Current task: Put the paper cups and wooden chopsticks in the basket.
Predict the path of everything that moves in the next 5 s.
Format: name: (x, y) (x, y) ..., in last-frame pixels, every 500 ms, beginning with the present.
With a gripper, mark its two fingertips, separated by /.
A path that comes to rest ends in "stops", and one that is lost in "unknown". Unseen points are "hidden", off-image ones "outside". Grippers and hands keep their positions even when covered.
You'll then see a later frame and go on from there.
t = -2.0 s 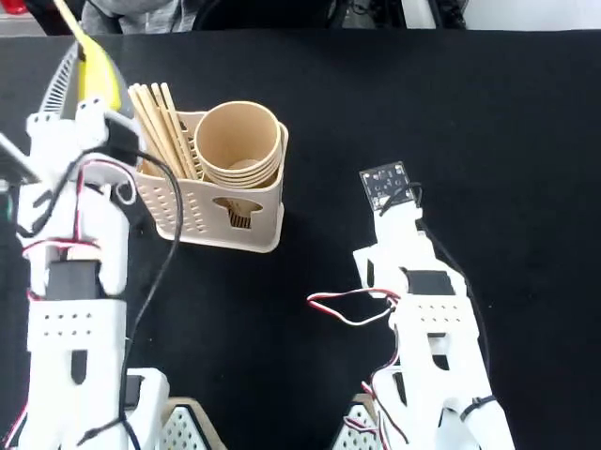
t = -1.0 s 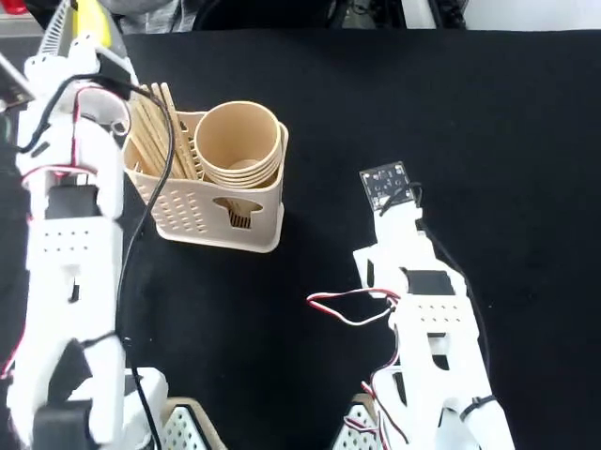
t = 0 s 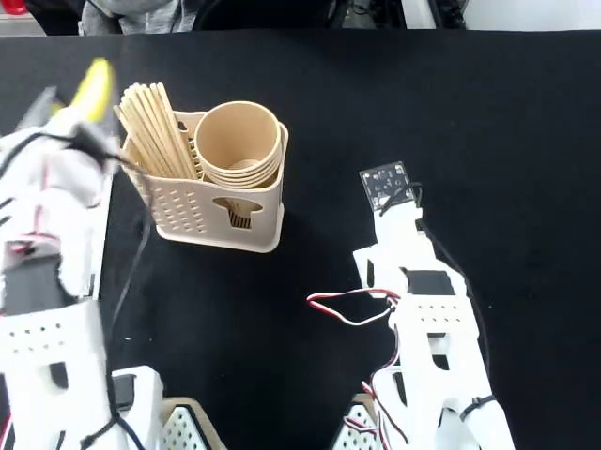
wooden chopstick: hidden (80, 197) (80, 197) (68, 195) (54, 193) (28, 162) (19, 147) (17, 129) (16, 135) (42, 155) (70, 123)
wooden chopstick: (88, 211) (88, 211) (88, 211) (75, 209) (58, 207) (33, 180) (25, 167) (14, 131) (13, 137) (38, 157) (66, 124)
wooden chopstick: hidden (84, 222) (84, 222) hidden hidden (32, 178) (27, 172) (69, 184) (90, 183) (90, 183) hidden
wooden chopstick: (91, 222) (91, 222) (91, 222) hidden hidden (36, 183) (31, 177) (65, 173) (60, 173) (60, 173) hidden
wooden chopstick: (95, 221) (95, 221) (95, 221) (82, 224) (67, 226) (59, 228) (64, 218) (70, 226) (70, 226) (70, 226) hidden
left gripper: (53, 87)/(101, 59) (52, 157)/(90, 147) (61, 187)/(96, 181) (62, 180)/(88, 175) (59, 166)/(75, 164) (30, 126)/(43, 123) (11, 96)/(24, 93) (0, 87)/(2, 83) (1, 99)/(3, 93) (8, 81)/(18, 73) (36, 59)/(48, 52)

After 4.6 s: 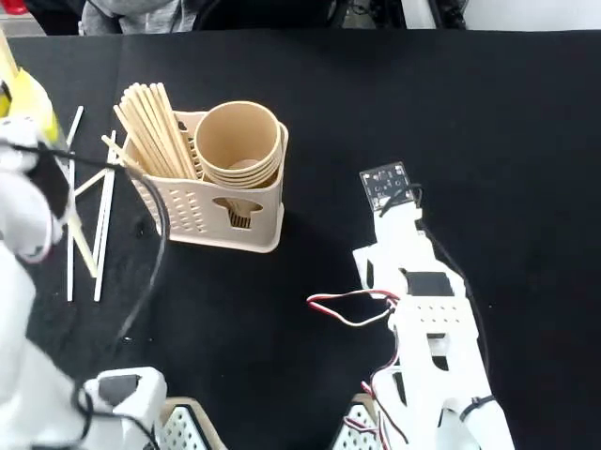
wooden chopstick: (47, 159) (76, 113) (105, 67) (123, 71) (158, 146) (162, 152) stops
wooden chopstick: (43, 161) (71, 114) (100, 67) (119, 73) (154, 148) (159, 155) stops
wooden chopstick: (90, 183) hidden hidden hidden hidden (90, 183) (90, 183) (90, 183) (81, 179) (62, 170) (47, 166)
left gripper: (9, 77)/(22, 69) (42, 54)/(55, 47) (75, 32)/(88, 25) (100, 43)/(113, 37) (93, 76)/(121, 67) (43, 103)/(80, 93) (39, 154)/(73, 149) (64, 180)/(95, 174) (81, 180)/(95, 177) (58, 172)/(72, 171) (39, 174)/(57, 172)

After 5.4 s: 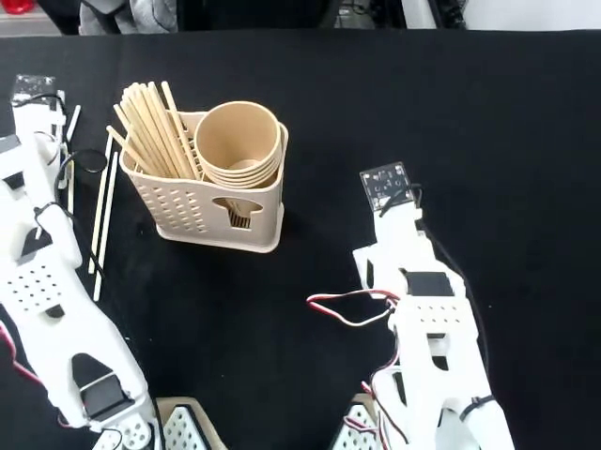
wooden chopstick: (49, 164) (46, 165) (42, 184) (40, 216) (33, 230) (26, 221) (21, 221) (18, 221) (20, 221) (23, 221) hidden
wooden chopstick: (59, 172) (59, 172) (46, 188) (39, 225) (37, 230) (28, 221) (29, 221) (32, 221) (38, 220) stops
left gripper: (43, 181)/(66, 178) (42, 176)/(64, 174) (40, 182)/(52, 182) (36, 212)/(46, 213) (26, 246)/(37, 247) (23, 239)/(33, 239) (11, 207)/(26, 206) (7, 189)/(26, 186) (13, 190)/(30, 188) (14, 188)/(23, 186) (5, 183)/(8, 181)

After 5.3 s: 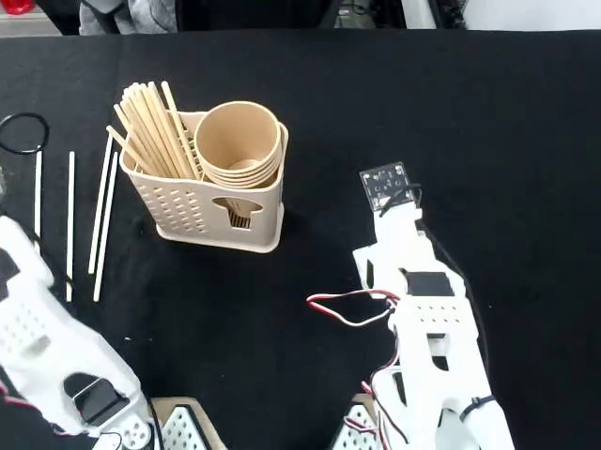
wooden chopstick: hidden hidden (19, 136) (54, 118) (113, 146) (152, 163) stops
wooden chopstick: (38, 220) (38, 220) (38, 220) hidden hidden hidden (38, 220) (38, 220) (28, 218) (13, 214) (0, 211)
left gripper: (0, 180)/(0, 178) outside (0, 127)/(0, 124) (8, 93)/(19, 86) (51, 92)/(81, 77) (41, 101)/(84, 83) (3, 141)/(39, 132) (15, 173)/(43, 167) outside outside outside

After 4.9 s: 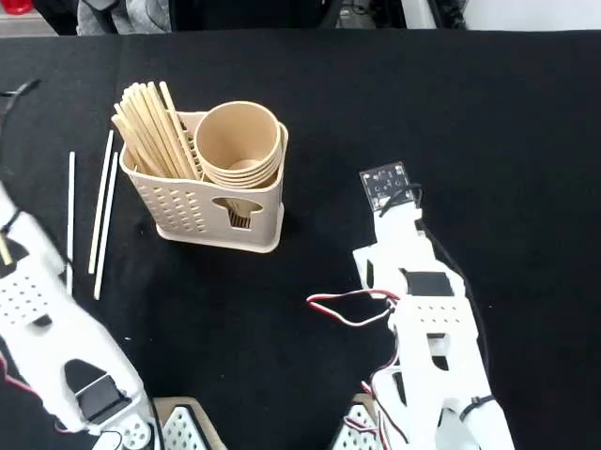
wooden chopstick: (0, 211) (21, 196) (57, 172) (91, 112) (107, 54) (120, 68) (141, 133) (154, 177) (155, 183) stops
wooden chopstick: (70, 226) (70, 226) (70, 226) hidden hidden hidden hidden hidden (70, 226) (65, 226) (40, 226)
left gripper: outside outside (33, 121)/(45, 118) (59, 72)/(71, 66) (69, 16)/(80, 10) (90, 29)/(100, 23) (76, 58)/(109, 46) (55, 110)/(96, 99) (48, 166)/(79, 159) (58, 172)/(85, 167) outside
right gripper: (386, 234)/(396, 233) (385, 241)/(396, 239) (385, 247)/(395, 244) stops

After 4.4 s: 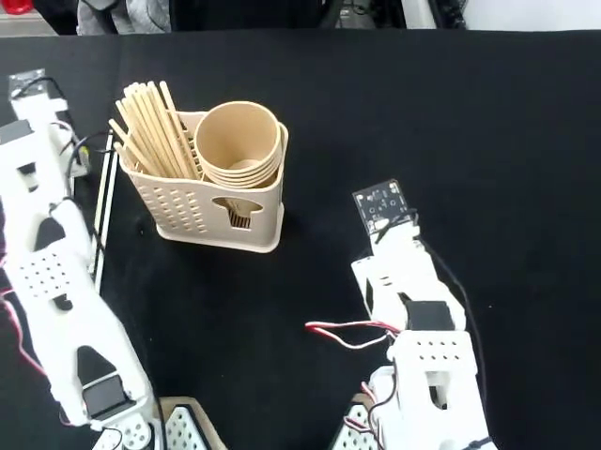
wooden chopstick: (70, 226) (45, 226) (20, 225) (7, 215) (40, 165) (77, 124) (110, 95) (151, 137) (166, 151) stops
left gripper: (58, 172)/(85, 167) outside outside outside (12, 103)/(24, 98) (32, 94)/(48, 88) (66, 42)/(81, 36) (88, 58)/(125, 44) (19, 123)/(54, 113) (29, 168)/(63, 161) (74, 179)/(103, 174)

